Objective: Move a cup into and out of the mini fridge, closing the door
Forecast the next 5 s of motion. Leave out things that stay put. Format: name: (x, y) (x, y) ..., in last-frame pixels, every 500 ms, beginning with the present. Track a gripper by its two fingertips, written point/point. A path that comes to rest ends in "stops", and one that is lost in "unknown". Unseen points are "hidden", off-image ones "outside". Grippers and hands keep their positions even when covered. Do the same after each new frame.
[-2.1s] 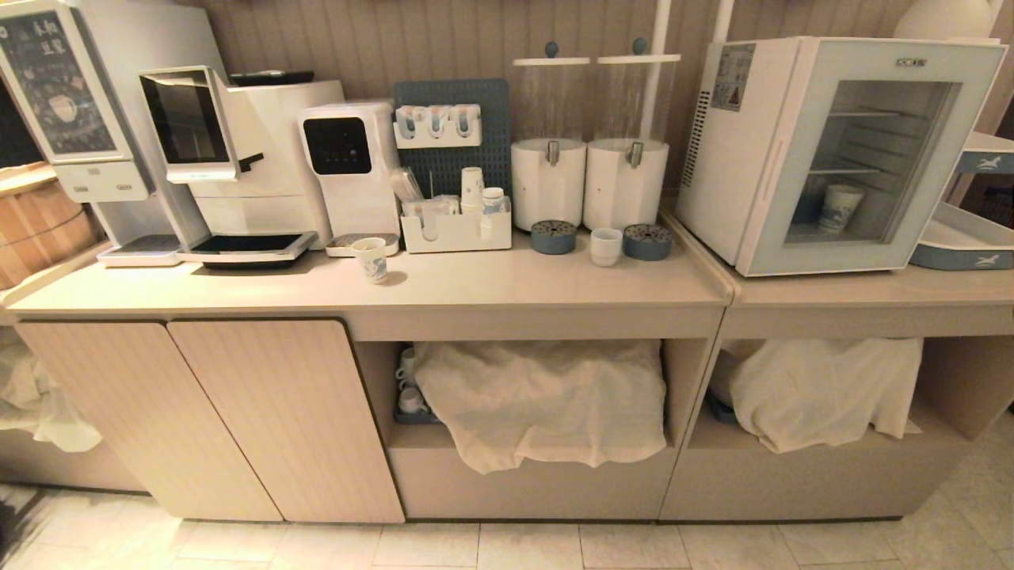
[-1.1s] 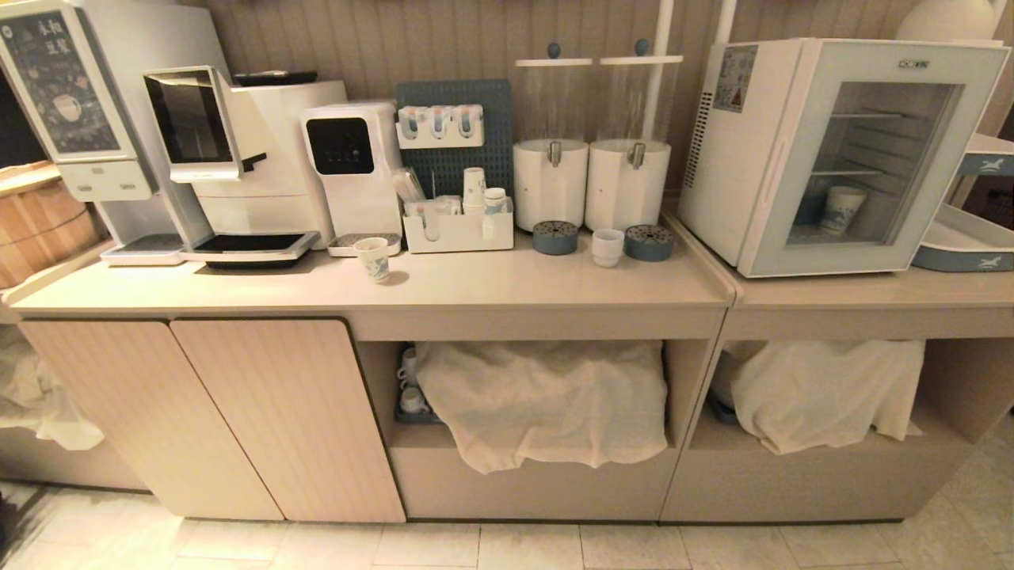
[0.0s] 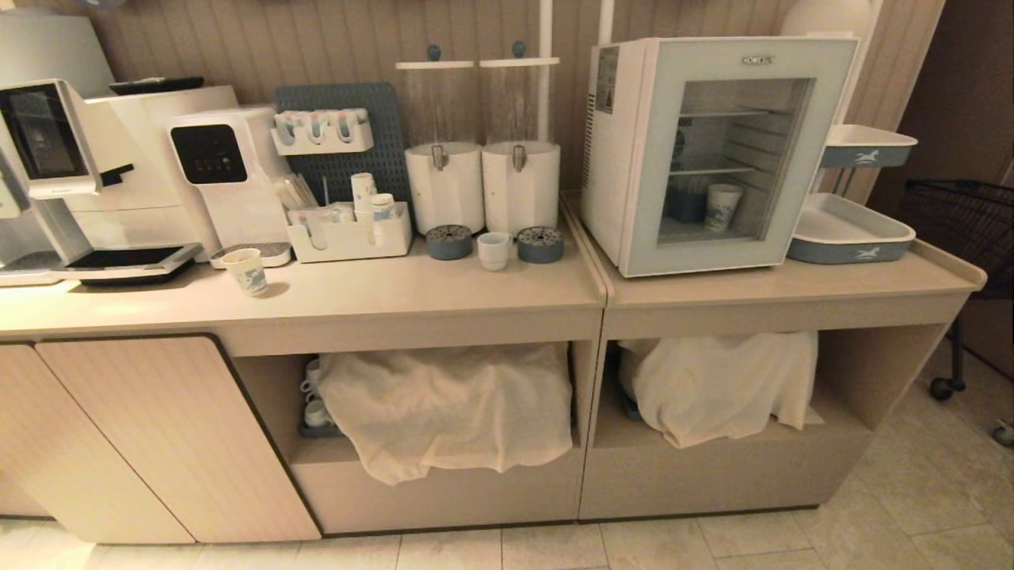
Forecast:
mini fridge glass door: (730, 154) (663, 152) (597, 152) (535, 154) (515, 157) (515, 162) (516, 173) (526, 186) stops

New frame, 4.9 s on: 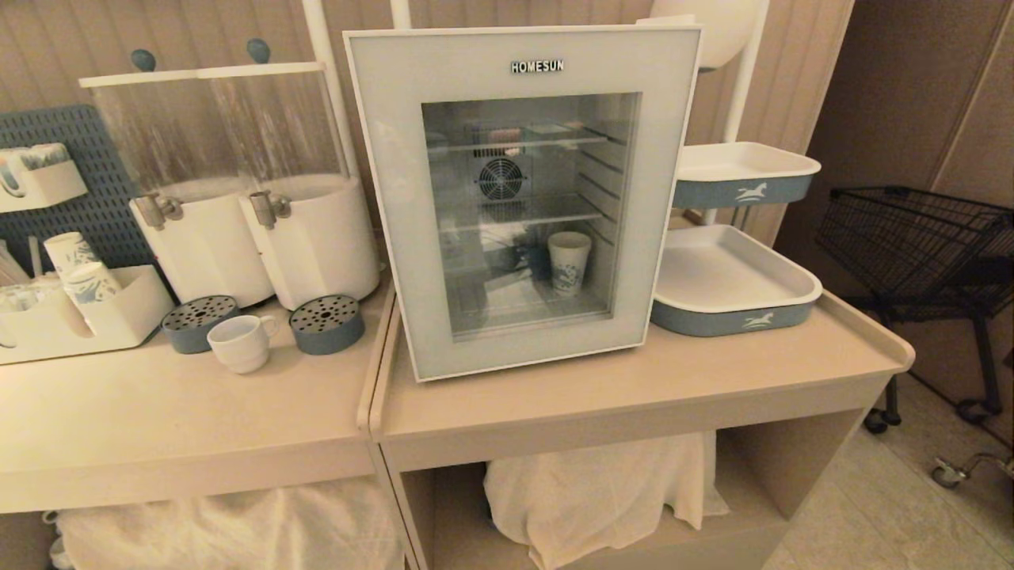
robot's left gripper: outside outside (34, 130)/(37, 129) (219, 182)/(224, 161) (276, 224)/(262, 220) (352, 240)/(342, 251) (357, 243)/(357, 259) (377, 251)/(377, 269) (386, 250)/(386, 270) (393, 251)/(396, 273) (392, 254)/(393, 277)

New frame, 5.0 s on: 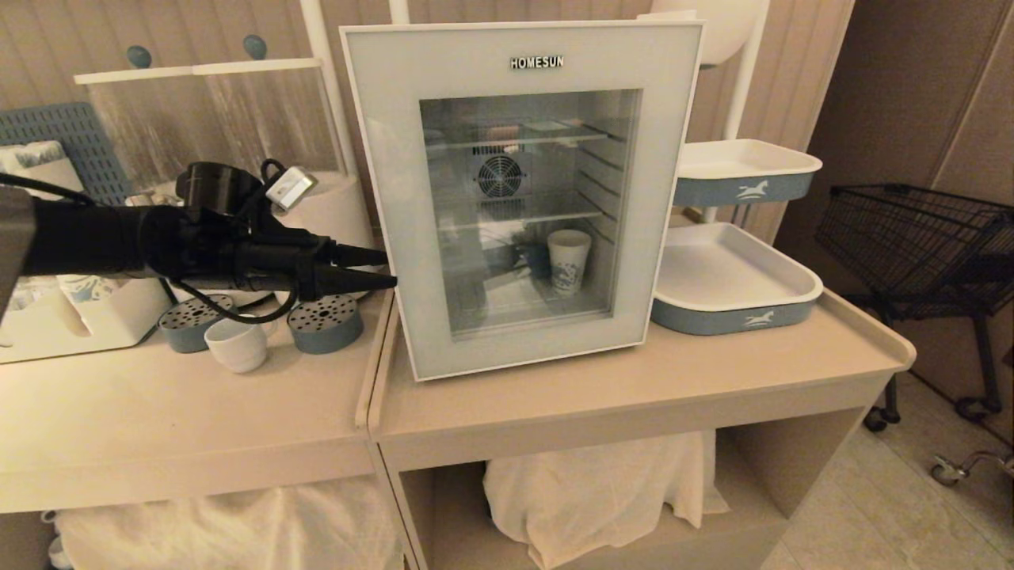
mini fridge glass door: (528, 190) (528, 190) (528, 190) (528, 190) (528, 190) (529, 190) (530, 192) (533, 195) (540, 201) (555, 210) (582, 224)
robot's left gripper: (392, 254)/(393, 277) (384, 250)/(382, 276) (373, 241)/(374, 269) (379, 250)/(381, 275) (394, 256)/(396, 282) (397, 256)/(397, 283) (403, 254)/(401, 283) (406, 263)/(403, 295) (412, 272)/(405, 309) (419, 285)/(405, 337) (473, 355)/(430, 486)

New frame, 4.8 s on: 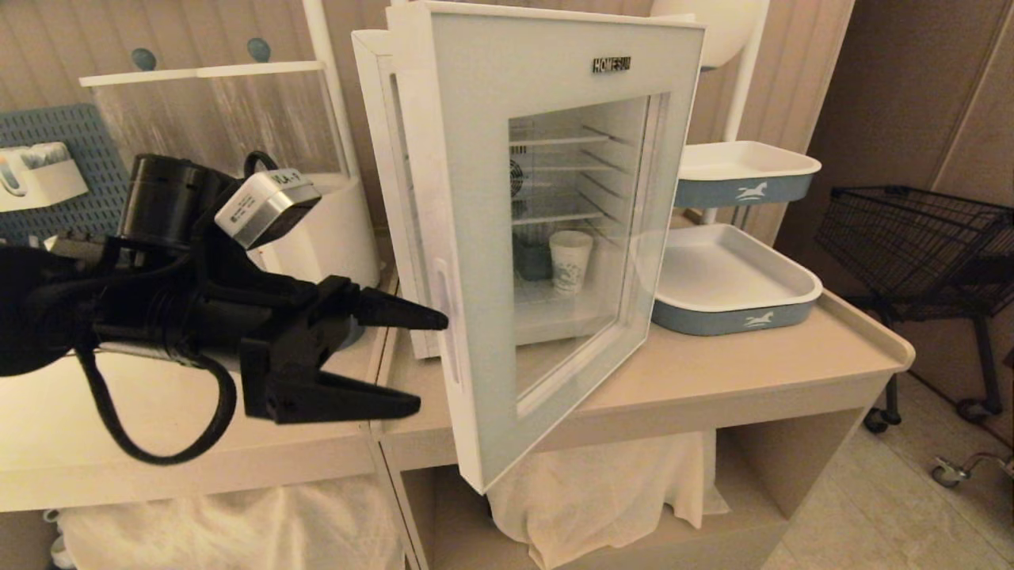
mini fridge glass door: (569, 218) (602, 233) (613, 237) (615, 238) (615, 238) (616, 238) (616, 238) (656, 243) (769, 256) (819, 253) (830, 253)
robot's left gripper: (443, 316)/(416, 398) (552, 551)/outside (483, 363)/outside (564, 328)/(586, 454) (655, 377)/(704, 535) (570, 395)/outside (497, 280)/(538, 383) (574, 291)/(631, 377) (775, 394)/outside (589, 341)/(742, 453) (260, 222)/(347, 226)

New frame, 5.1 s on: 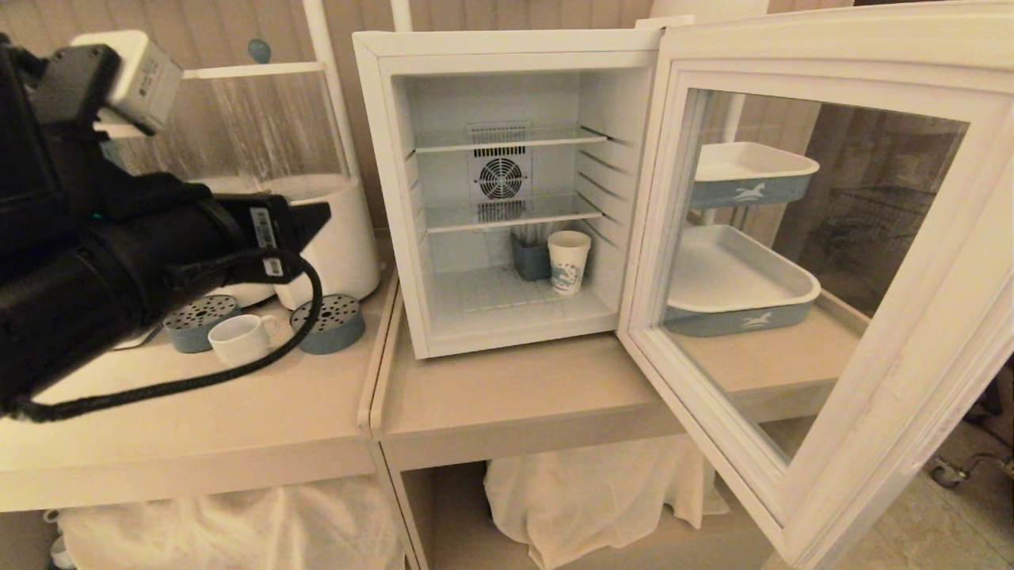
mini fridge glass door: (830, 253) (828, 253) (826, 253) (825, 253) (825, 253) (824, 253) (819, 250) (812, 247) (800, 238) (786, 226) (831, 224)
robot's left gripper: (246, 201)/(325, 203) (197, 166)/(202, 166) outside outside outside outside outside outside stops

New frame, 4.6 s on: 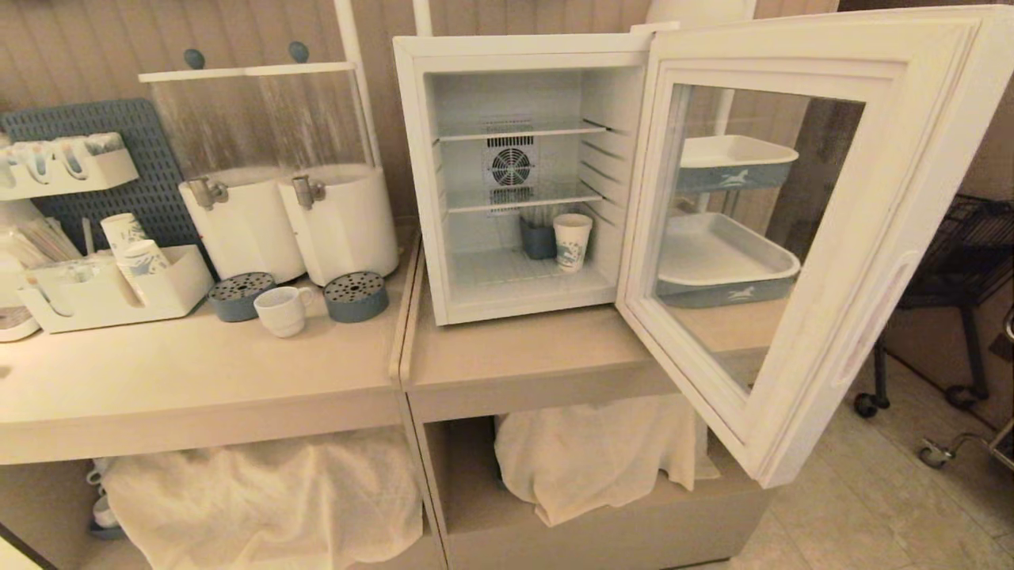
mini fridge glass door: (783, 223) (843, 224) (904, 224) (961, 227) (981, 257) (1000, 286) (998, 293) (998, 323) (1002, 334) stops
robot's right gripper: outside outside outside outside outside outside outside outside outside (921, 362)/(922, 360) outside

